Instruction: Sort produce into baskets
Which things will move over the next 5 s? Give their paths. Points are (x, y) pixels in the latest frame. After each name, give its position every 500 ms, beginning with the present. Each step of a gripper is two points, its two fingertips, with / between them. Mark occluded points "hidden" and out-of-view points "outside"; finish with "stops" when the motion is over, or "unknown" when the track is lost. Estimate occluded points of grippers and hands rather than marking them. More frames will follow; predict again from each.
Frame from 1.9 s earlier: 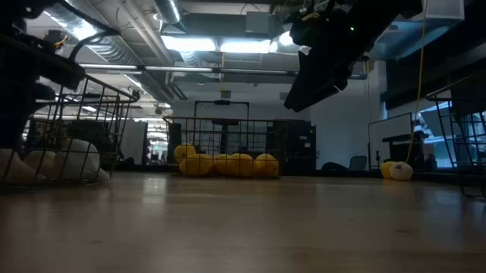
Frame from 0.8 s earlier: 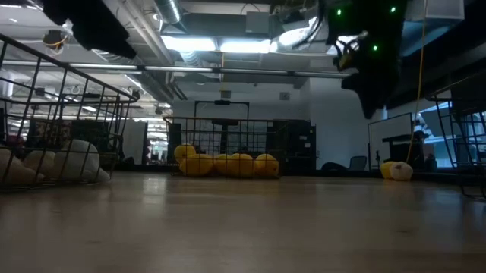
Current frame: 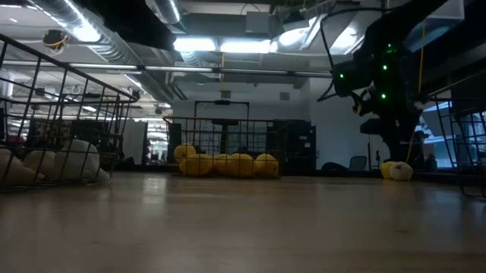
white garlic toy: (401, 171) (401, 171) (401, 171) (397, 171) (394, 171) (395, 171) (373, 162) (345, 151) (305, 116) (262, 76) (225, 46)
robot's left gripper: (174, 48)/(174, 41) (188, 63)/(193, 59) (189, 73)/(195, 72) (190, 77)/(195, 76) (190, 77)/(195, 76) (189, 77)/(195, 77) (189, 78)/(195, 76) (189, 84)/(192, 78) (187, 82)/(186, 70) (184, 58)/(177, 32) (190, 44)/(177, 7)
robot's right gripper: (393, 150)/(405, 140) (393, 163)/(407, 154) (389, 165)/(404, 158) (391, 175)/(405, 167) (381, 174)/(396, 166) (385, 173)/(394, 169) (375, 166)/(383, 164) (341, 148)/(347, 151) (307, 115)/(309, 124) (268, 65)/(268, 79) (230, 29)/(229, 50)

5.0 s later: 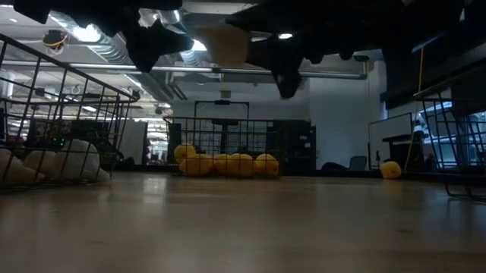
white garlic toy: (225, 46) (199, 36) (199, 39) (199, 40) (141, 17) (56, 35) (44, 104) (31, 140) (25, 150) stops
robot's left gripper: (190, 44)/(177, 7) (189, 59)/(172, 21) (188, 43)/(178, 21) (183, 38)/(179, 30) (137, 11)/(132, 4) (55, 19)/(50, 13) (35, 90)/(30, 86) (33, 132)/(28, 130) (26, 147)/(21, 145) (24, 138)/(1, 129) (109, 28)/outside
robot's right gripper: (230, 29)/(229, 50) (201, 16)/(201, 40) (202, 21)/(202, 44) (202, 21)/(202, 45) (200, 3)/(202, 52) (200, 18)/(205, 64) (200, 22)/(206, 67) (199, 23)/(206, 67) (199, 24)/(206, 68) (201, 31)/(208, 73) (228, 30)/(237, 63)

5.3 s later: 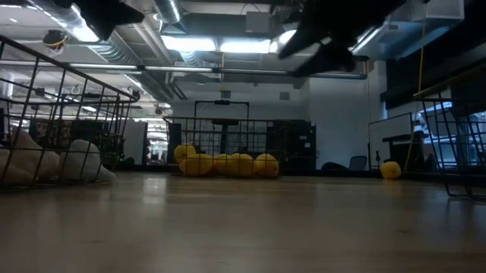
robot's left gripper: (141, 16)/outside (157, 50)/(147, 32) (160, 54)/(151, 37) (169, 59)/(163, 46) (181, 61)/(179, 55) (184, 68)/(185, 64) (185, 69)/(186, 66) (188, 66)/(190, 62) stops
robot's right gripper: (274, 54)/(287, 74) (354, 111)/(374, 109) (377, 144)/(401, 138) (381, 157)/(406, 152) (381, 162)/(406, 156) (373, 164)/(398, 160) (376, 158)/(400, 153) (379, 158)/(399, 151) (378, 164)/(396, 156) (377, 144)/(393, 135) (373, 136)/(390, 130)

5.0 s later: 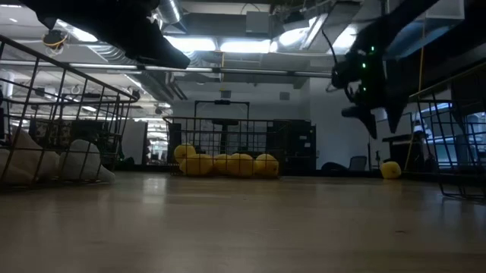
yellow lemon toy: (390, 170) (390, 170) (390, 170) (391, 170) (391, 170) (392, 170) (389, 170) (384, 170) (378, 170) (374, 169) (370, 165)
wire basket: (453, 134) (452, 134) (452, 134) (454, 134) (458, 133) (462, 132) stops
robot's right gripper: (373, 136)/(390, 130) (374, 148)/(391, 142) (373, 146)/(390, 140) (354, 140)/(369, 136) (375, 159)/(390, 151) (376, 160)/(390, 152) (385, 170)/(397, 159) (382, 170)/(395, 161) (369, 169)/(380, 165) (362, 173)/(379, 168) (364, 177)/(377, 173)

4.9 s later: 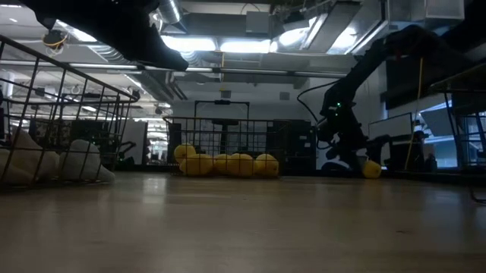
yellow lemon toy: (371, 169) (364, 149) (334, 106) (299, 113) (265, 119) (248, 125) (246, 128) (240, 141) (235, 147) stops
robot's left gripper: (186, 68)/(187, 67) (186, 68)/(187, 67) (186, 68)/(187, 68) (187, 63)/(187, 62) (180, 44)/(180, 41) (180, 44)/(180, 40) (180, 44)/(180, 40) (180, 46)/(180, 42) (179, 46)/(178, 42) (175, 36)/(171, 27) (171, 29)/(165, 18)
robot's right gripper: (364, 179)/(380, 174) (361, 158)/(371, 154) (329, 116)/(339, 113) (270, 91)/(280, 92) (234, 106)/(243, 109) (239, 125)/(248, 127) (237, 126)/(246, 128) (231, 128)/(245, 131) (232, 83)/(246, 88) (226, 49)/(235, 61) (273, 54)/(269, 75)

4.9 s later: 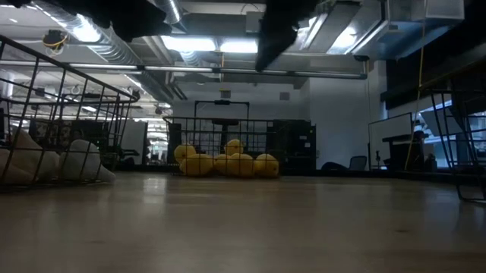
robot's left gripper: (171, 30)/(165, 18) (175, 33)/(171, 26) (182, 40)/(181, 39) (166, 35)/(166, 35) (147, 41)/(147, 41) (144, 44)/(144, 43) (127, 41)/(126, 40) (131, 63)/(130, 62) (131, 70)/(130, 70) stops
robot's right gripper: (255, 44)/(254, 65) (279, 83)/(271, 94) (273, 114)/(272, 115) (286, 78)/(286, 78) (335, 55)/(335, 55) (356, 40)/(355, 41) (371, 57)/(371, 58) (369, 65)/(369, 66) (371, 76)/(371, 77) (374, 85)/(374, 86) (374, 85)/(374, 86)

